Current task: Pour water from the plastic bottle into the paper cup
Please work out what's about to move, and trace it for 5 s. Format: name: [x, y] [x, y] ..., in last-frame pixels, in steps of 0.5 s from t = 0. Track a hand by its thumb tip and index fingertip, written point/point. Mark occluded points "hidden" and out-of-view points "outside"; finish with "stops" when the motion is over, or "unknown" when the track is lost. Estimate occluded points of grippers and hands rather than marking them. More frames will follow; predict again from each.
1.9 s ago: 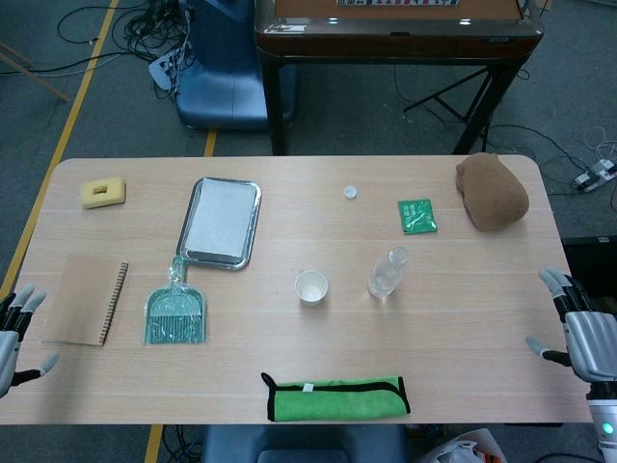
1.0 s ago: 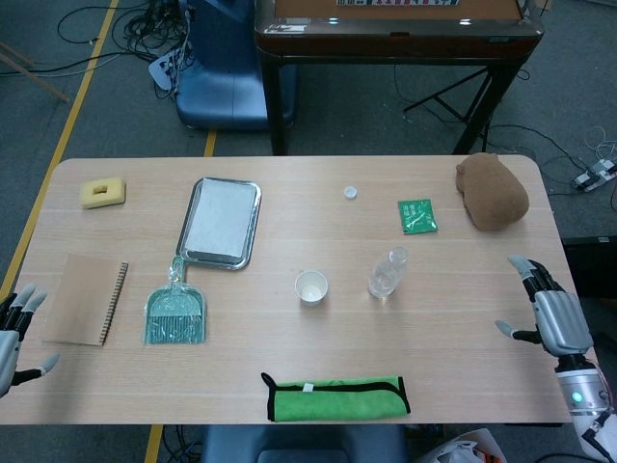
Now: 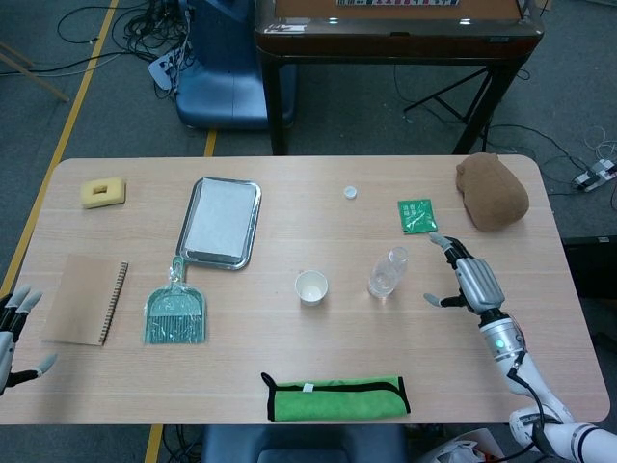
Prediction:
clear plastic bottle: [388, 273] [388, 273] [388, 273] [387, 274] [381, 276] [378, 278] [377, 279] [376, 279] [378, 277] [380, 274] [379, 272]
right robot hand: [424, 295]/[430, 236] [409, 295]/[412, 241] [396, 291]/[396, 241] [386, 296]/[384, 245] [378, 298]/[375, 248] [372, 300]/[370, 252] [371, 301]/[368, 257] [369, 301]/[368, 262] [370, 298]/[369, 262] [375, 294]/[373, 258] [382, 292]/[374, 254]

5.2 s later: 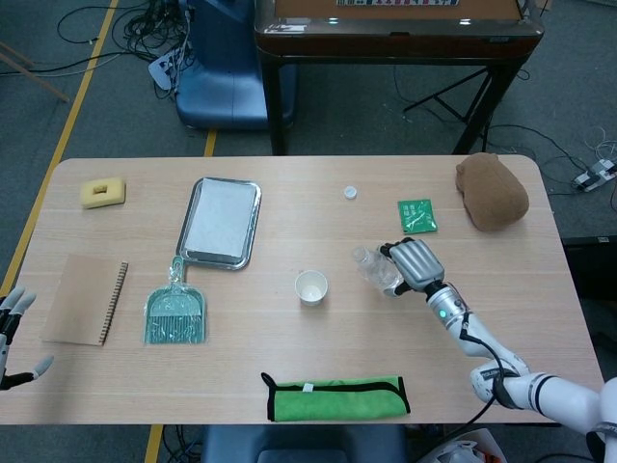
left robot hand: [52, 357]/[36, 294] [51, 356]/[34, 294] [51, 356]/[33, 293] [51, 356]/[33, 293] [48, 356]/[29, 292] [46, 355]/[26, 291] [44, 355]/[24, 291] [42, 355]/[21, 290] stops
right robot hand: [385, 291]/[374, 253] [388, 289]/[370, 254] [389, 291]/[369, 256] [391, 289]/[370, 255] [394, 287]/[373, 256] [395, 286]/[373, 258] [389, 285]/[369, 259] [389, 285]/[368, 259] [390, 280]/[372, 258] [386, 278]/[368, 258] [382, 278]/[364, 258]

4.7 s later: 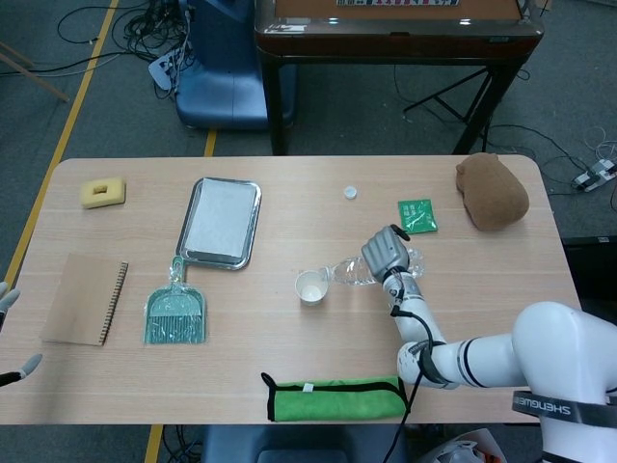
clear plastic bottle: [373, 268] [372, 269] [373, 267] [373, 267] [371, 267] [368, 272] [360, 272] [365, 271] [378, 273] [384, 276] [384, 280]
left robot hand: [41, 355]/[19, 290] [40, 355]/[17, 290] [40, 355]/[17, 290] [40, 355]/[16, 290] [39, 355]/[16, 290] [39, 355]/[15, 290] [39, 355]/[17, 291] [42, 356]/[21, 292] [46, 356]/[27, 293] [50, 358]/[31, 295] [51, 359]/[33, 296]
right robot hand: [383, 278]/[365, 258] [381, 278]/[363, 258] [381, 276]/[363, 257] [379, 276]/[362, 257] [378, 276]/[361, 257] [379, 281]/[361, 259] [379, 287]/[360, 257] [381, 291]/[364, 255] [382, 293]/[373, 256] [378, 295]/[376, 259] [378, 299]/[376, 264]

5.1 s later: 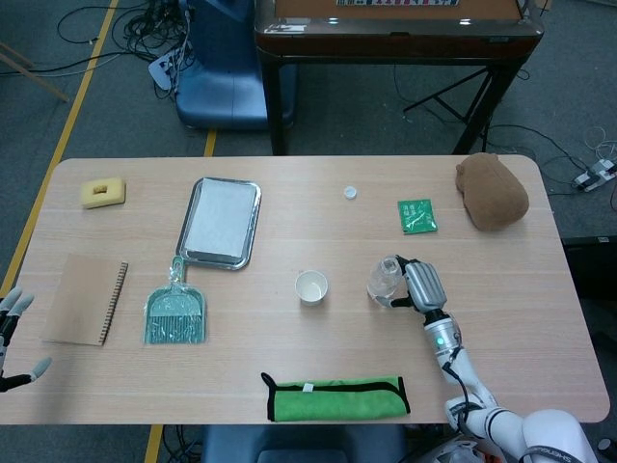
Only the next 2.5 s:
left robot hand: [51, 359]/[34, 296] [52, 359]/[35, 296] [53, 359]/[37, 297] [57, 361]/[43, 298] [63, 361]/[50, 297] [68, 361]/[55, 296]
right robot hand: [378, 300]/[376, 264] [381, 302]/[383, 265] [390, 300]/[392, 254] [407, 299]/[406, 245] [450, 313]/[442, 255] [503, 329]/[500, 266]

